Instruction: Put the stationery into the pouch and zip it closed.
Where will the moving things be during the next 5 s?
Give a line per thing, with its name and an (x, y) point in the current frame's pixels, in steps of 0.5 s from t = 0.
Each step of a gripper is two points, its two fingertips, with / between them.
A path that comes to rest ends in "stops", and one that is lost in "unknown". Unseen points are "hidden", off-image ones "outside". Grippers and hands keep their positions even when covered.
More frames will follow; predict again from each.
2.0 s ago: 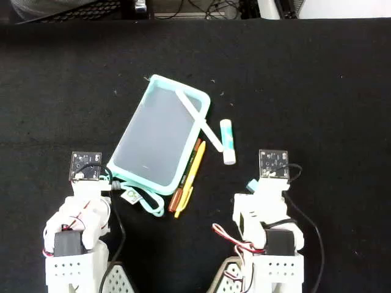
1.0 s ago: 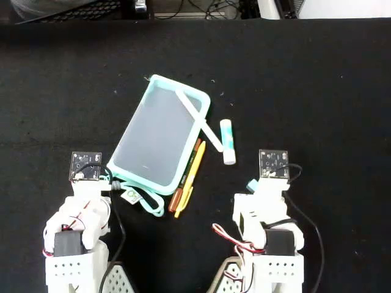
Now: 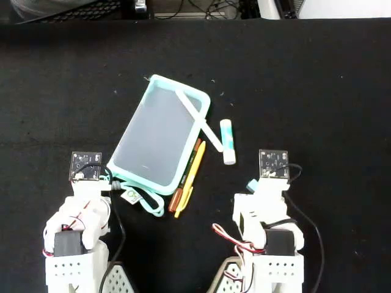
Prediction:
mint-edged translucent zipper pouch: (159, 135) (159, 135) (159, 135) (159, 135) (159, 135) (159, 135) (159, 135) (160, 135) (161, 136) (166, 138) (169, 141)
yellow pen: (191, 179) (191, 179) (191, 179) (191, 179) hidden (191, 179) (191, 179) (192, 179) (193, 179) (206, 183) (213, 185)
brown-capped marker: (185, 175) (185, 175) (185, 175) (185, 175) hidden (185, 175) (185, 175) (186, 175) (188, 175) (197, 176) (205, 176)
left gripper: (100, 199)/(95, 199) (100, 199)/(95, 199) (68, 206)/(63, 207) (57, 212)/(53, 215) (55, 212)/(50, 215) (55, 212)/(50, 215) (55, 212)/(50, 215) (54, 212)/(50, 214) (54, 211)/(49, 213) (86, 173)/(80, 173) (129, 172)/(99, 173)
right gripper: (261, 197)/(266, 197) (225, 198)/(230, 196) (177, 191)/(185, 186) (153, 179)/(169, 164) (141, 159)/(160, 144) (145, 199)/(159, 181) (147, 210)/(160, 193) (173, 200)/(182, 189) (205, 187)/(208, 184) (208, 176)/(212, 173) (205, 159)/(209, 155)

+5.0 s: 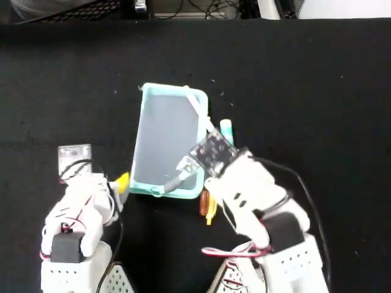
mint-edged translucent zipper pouch: (169, 141) (178, 143) (180, 139) (181, 139) (181, 135) (180, 122) (197, 118) (190, 112) (183, 123) (178, 137) (177, 138)
white pen: (203, 115) (207, 112) hidden hidden hidden hidden (227, 101) (227, 101) (227, 101) (227, 101) hidden
yellow pen: (213, 185) (227, 185) stops
brown-capped marker: (205, 176) (218, 177) stops
left gripper: (129, 172)/(99, 173) (150, 186)/(123, 181) (155, 182)/(126, 177) (155, 187)/(134, 181) (152, 180)/(143, 178) (126, 153)/(121, 153) (89, 141)/(82, 141) (103, 145)/(85, 145) (124, 149)/(102, 147) (148, 158)/(124, 151) (164, 169)/(138, 158)
right gripper: (205, 159)/(209, 155) (198, 135)/(202, 131) (191, 110)/(194, 106) (191, 110)/(194, 106) (196, 123)/(200, 119) (209, 131)/(213, 127) (220, 122)/(227, 117) (186, 99)/(193, 91) (170, 98)/(177, 89) (163, 103)/(170, 95) (158, 101)/(164, 93)

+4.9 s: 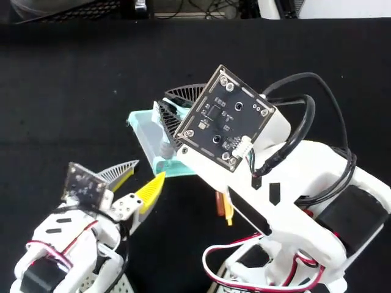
mint-edged translucent zipper pouch: (177, 140) (176, 129) (177, 132) (177, 132) (177, 132) (174, 130) (164, 143) (161, 146) (161, 145) (164, 130) (167, 117)
left gripper: (166, 172)/(139, 160) (159, 158)/(133, 150) (156, 159)/(129, 151) (159, 153)/(133, 146) (162, 151)/(136, 144) (159, 149)/(139, 144) (131, 141)/(124, 139) (102, 153)/(97, 153) (73, 172)/(69, 173) (68, 175)/(63, 176) (64, 176)/(59, 178)
right gripper: (158, 101)/(164, 93) (159, 101)/(165, 93) (158, 101)/(164, 93) (158, 101)/(164, 93) (158, 101)/(164, 93) (160, 101)/(165, 94) (181, 134)/(185, 127) (173, 162)/(178, 153) (156, 187)/(164, 175) (159, 182)/(169, 169) (155, 173)/(166, 158)

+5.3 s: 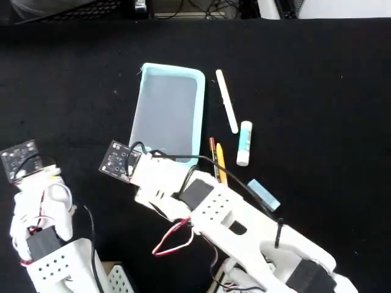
mint-edged translucent zipper pouch: (168, 114) (167, 112) (173, 112) (177, 115) (177, 116) (178, 116) (185, 122) (191, 127) (194, 130) (195, 126) (195, 116)
yellow pen: (224, 184) (224, 184) (224, 184) (224, 184) (224, 184) (225, 184) (230, 185) (234, 186) stops
left gripper: (57, 178)/(53, 180) (43, 179)/(38, 182) stops
right gripper: (142, 172)/(152, 153) (136, 175)/(143, 162) (145, 173)/(150, 165) (144, 177)/(152, 164) (141, 178)/(148, 166) (145, 178)/(149, 172) (158, 182)/(162, 176) (170, 186)/(174, 180) (177, 190)/(184, 181) (177, 190)/(188, 177) (183, 181)/(192, 170)

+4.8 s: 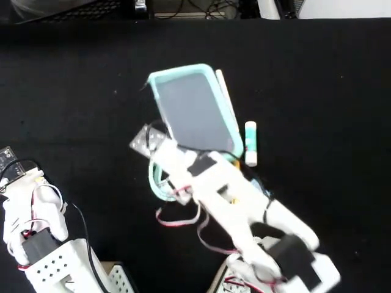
mint-edged translucent zipper pouch: (195, 119) (195, 112) (194, 107) (194, 106) (195, 109) (195, 119) (196, 120) (189, 116) (182, 112) (177, 112) (173, 113)
left gripper: (42, 178)/(37, 181) (42, 178)/(37, 181) (42, 178)/(37, 181) (42, 178)/(37, 181) (42, 178)/(37, 181) (52, 175)/(47, 178) (52, 175)/(47, 178) (82, 153)/(73, 155) (113, 131)/(98, 132) (128, 127)/(109, 126) (139, 128)/(116, 124)
right gripper: (181, 184)/(191, 172) (186, 177)/(194, 168) (189, 172)/(197, 164) (191, 170)/(197, 165) (192, 168)/(197, 164) (198, 187)/(203, 183) (199, 187)/(204, 183) (186, 161)/(191, 157) (173, 135)/(177, 131) (166, 130)/(170, 126) (160, 130)/(164, 125)

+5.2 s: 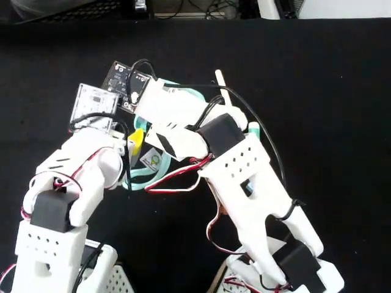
mint-edged translucent zipper pouch: (172, 113) (171, 112) (170, 110) (170, 110) (164, 109) (144, 111) (135, 120) (138, 130) (139, 136) stops
left gripper: (143, 128)/(119, 124) (141, 118)/(117, 115) (136, 106)/(112, 106) (135, 110)/(116, 109) (125, 107)/(116, 106) (95, 100)/(91, 99) (84, 100)/(80, 100) (92, 105)/(88, 105) (94, 108)/(89, 108) (89, 109)/(85, 109) (89, 110)/(85, 110)
right gripper: (158, 129)/(162, 125) (156, 127)/(161, 123) (154, 123)/(158, 118) (154, 123)/(158, 118) (159, 116)/(163, 111) (172, 104)/(176, 99) (179, 105)/(184, 100) (181, 114)/(185, 110) (182, 120)/(186, 116) (179, 126)/(186, 118) (173, 133)/(185, 119)

